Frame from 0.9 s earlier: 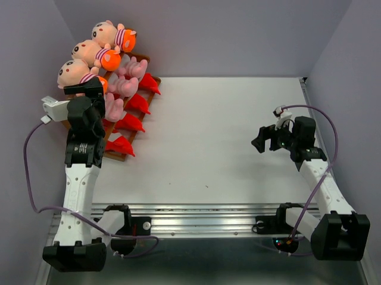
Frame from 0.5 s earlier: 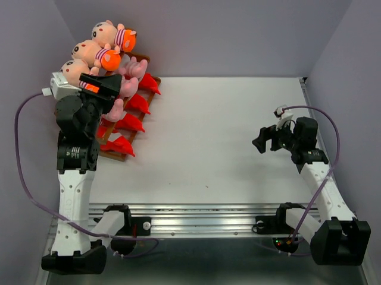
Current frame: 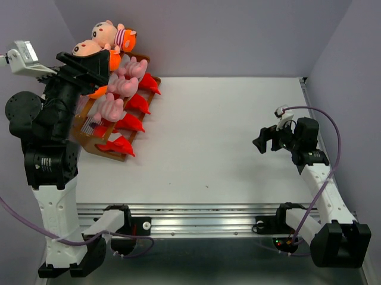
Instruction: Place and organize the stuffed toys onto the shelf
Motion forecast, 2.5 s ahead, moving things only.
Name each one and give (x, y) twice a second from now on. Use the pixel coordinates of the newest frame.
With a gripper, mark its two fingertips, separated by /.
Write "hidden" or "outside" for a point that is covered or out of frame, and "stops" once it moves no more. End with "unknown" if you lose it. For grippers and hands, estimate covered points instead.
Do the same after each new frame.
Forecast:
robot's left gripper: (88, 56)/(109, 49) (95, 89)/(107, 85) (119, 90)/(124, 89) (171, 117)/(182, 122) (164, 137)/(182, 146) (170, 144)/(188, 152)
robot's right gripper: (253, 140)/(269, 133) (253, 140)/(269, 133) (253, 140)/(270, 133) (255, 139)/(272, 133) (266, 128)/(287, 126) (273, 126)/(295, 128)

